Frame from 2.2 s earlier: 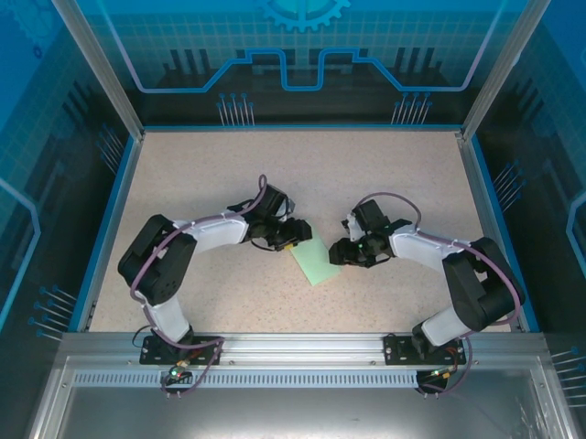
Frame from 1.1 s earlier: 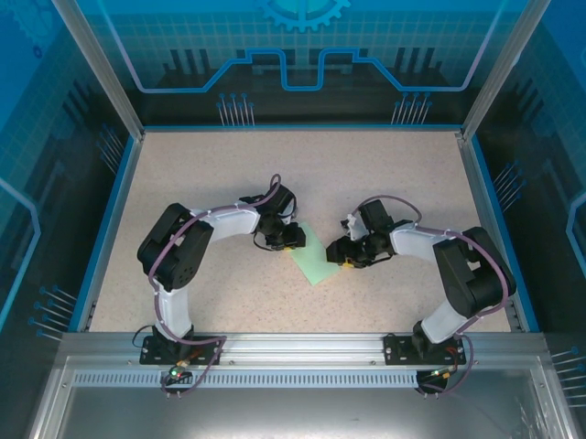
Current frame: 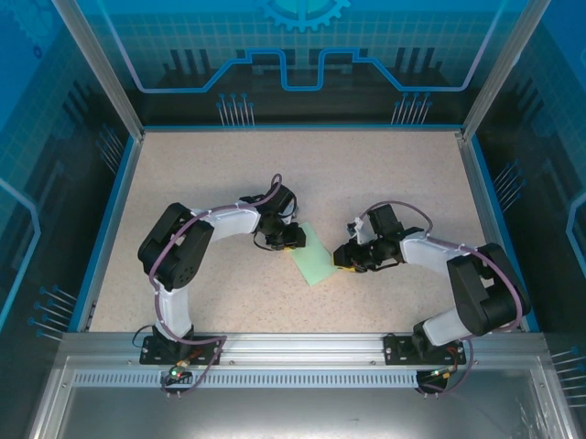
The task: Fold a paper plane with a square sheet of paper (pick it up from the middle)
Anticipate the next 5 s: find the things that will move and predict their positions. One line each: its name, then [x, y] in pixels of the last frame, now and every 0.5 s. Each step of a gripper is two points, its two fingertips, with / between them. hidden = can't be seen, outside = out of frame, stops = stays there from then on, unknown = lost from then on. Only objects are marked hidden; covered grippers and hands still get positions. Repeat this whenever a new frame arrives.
robot's right gripper: [332, 263]/[338, 266] [332, 264]/[333, 264] [317, 266]/[317, 266] [308, 264]/[308, 264] [308, 265]/[308, 265] [307, 264]/[307, 264] [303, 261]/[303, 261] [301, 261]/[301, 261] [302, 260]/[302, 260] [301, 260]/[303, 261] [297, 259]/[303, 261]

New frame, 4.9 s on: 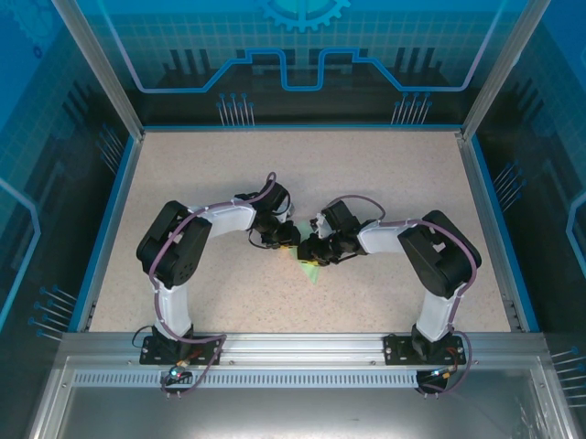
robot's left gripper: [291, 247]/[297, 246] [291, 244]/[298, 243] [291, 248]/[297, 247] [293, 254]/[297, 252] [300, 255]/[301, 254] [300, 255]/[300, 255] [295, 255]/[296, 255] [297, 259]/[297, 259] stops
robot's right gripper: [298, 259]/[303, 261] [297, 258]/[303, 261] [300, 260]/[303, 261] [302, 261]/[302, 261] [302, 261]/[302, 261] [303, 261]/[303, 261] [303, 261]/[303, 261] [303, 261]/[303, 261] [303, 261]/[303, 261] [305, 262]/[305, 262] [315, 261]/[315, 261]

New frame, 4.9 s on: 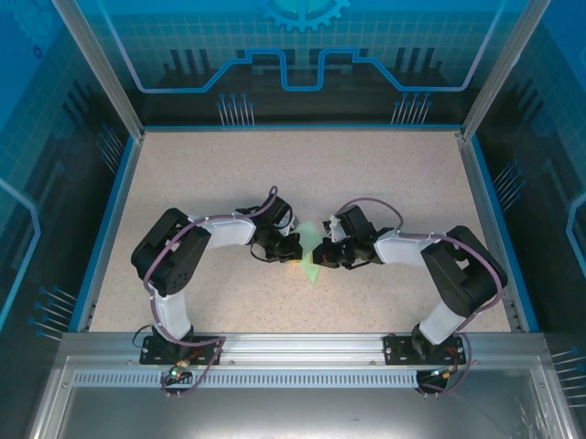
robot's right gripper: [313, 261]/[313, 261] [315, 259]/[315, 259] [316, 260]/[316, 260] [316, 250]/[316, 250] [322, 251]/[322, 251] [328, 245]/[328, 245] [310, 266]/[310, 266] [311, 271]/[311, 271] [312, 278]/[312, 278] [308, 278]/[308, 278] [308, 281]/[308, 281]

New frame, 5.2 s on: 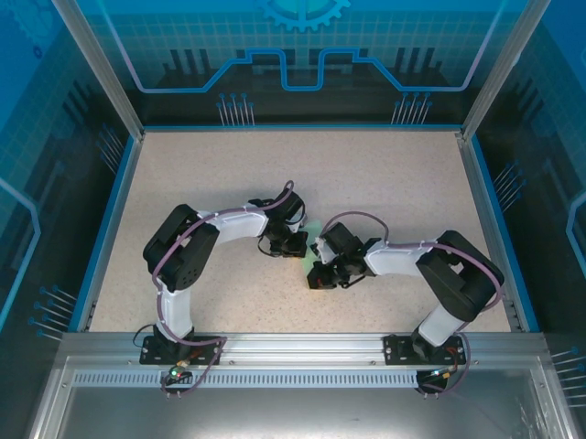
robot's left gripper: [300, 257]/[300, 257] [300, 257]/[300, 257] [300, 257]/[300, 257] [300, 256]/[300, 256] [300, 256]/[300, 256] [300, 256]/[300, 256] [300, 255]/[300, 255] [300, 255]/[300, 255] [299, 254]/[299, 254] [298, 252]/[298, 252] [288, 251]/[293, 252]
robot's right gripper: [310, 287]/[310, 287] [320, 266]/[320, 266] [319, 241]/[319, 241] [323, 246]/[323, 246] [329, 238]/[329, 238] [315, 257]/[315, 257] [323, 253]/[323, 253] [327, 246]/[327, 246] [321, 243]/[321, 243] [323, 249]/[323, 249] [321, 261]/[321, 261]

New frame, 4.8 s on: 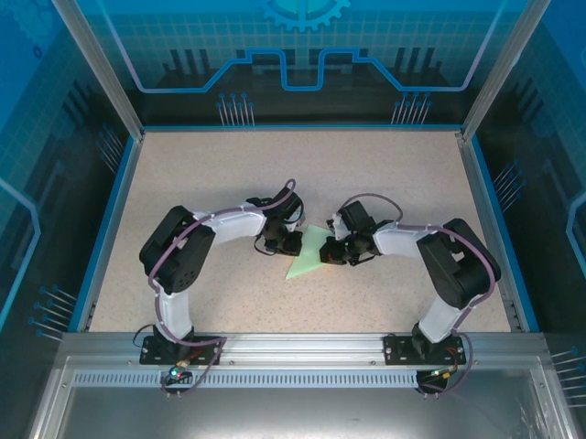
robot's left gripper: [292, 253]/[295, 253] [289, 240]/[300, 243] [294, 266]/[304, 271] [298, 266]/[304, 269] [297, 266]/[299, 267] [296, 262]/[297, 262] stops
robot's right gripper: [321, 260]/[321, 260] [321, 261]/[321, 261] [323, 251]/[323, 251] [329, 252]/[331, 252] [324, 258]/[330, 260] [322, 261]/[329, 264] [320, 263]/[329, 266] [319, 262]/[329, 266] [317, 258]/[325, 262] [317, 258]/[321, 260] [315, 255]/[316, 255]

